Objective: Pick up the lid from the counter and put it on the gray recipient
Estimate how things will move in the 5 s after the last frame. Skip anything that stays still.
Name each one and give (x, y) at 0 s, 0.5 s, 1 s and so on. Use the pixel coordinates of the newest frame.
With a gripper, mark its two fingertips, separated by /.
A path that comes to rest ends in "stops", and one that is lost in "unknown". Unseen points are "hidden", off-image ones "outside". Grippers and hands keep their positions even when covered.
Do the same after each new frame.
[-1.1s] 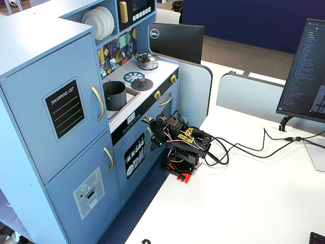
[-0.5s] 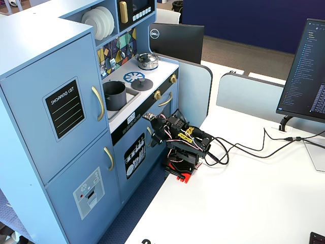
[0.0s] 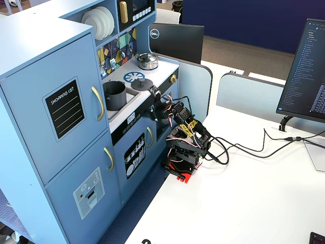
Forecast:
gray lid: (142, 84) (142, 84) (142, 84) (142, 84) (142, 84) (142, 84) (140, 79) (137, 72) (122, 79) (114, 85) (113, 87)
black robot gripper: (141, 115)/(144, 113) (140, 102)/(146, 99) (139, 88)/(147, 84) (139, 84)/(146, 81) (139, 83)/(145, 81) (139, 82)/(143, 80) (137, 76)/(140, 75) (134, 70)/(137, 69) (120, 78)/(123, 75) (111, 83)/(114, 81) (109, 85)/(112, 83)

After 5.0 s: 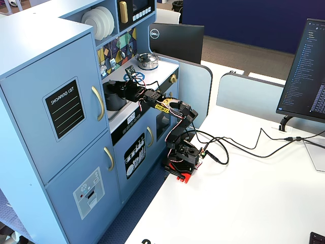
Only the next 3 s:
black robot gripper: (109, 85)/(112, 83) (109, 85)/(115, 81) (110, 85)/(119, 79) (120, 103)/(127, 97) (135, 134)/(140, 130) (149, 149)/(151, 147) (151, 151)/(152, 150)

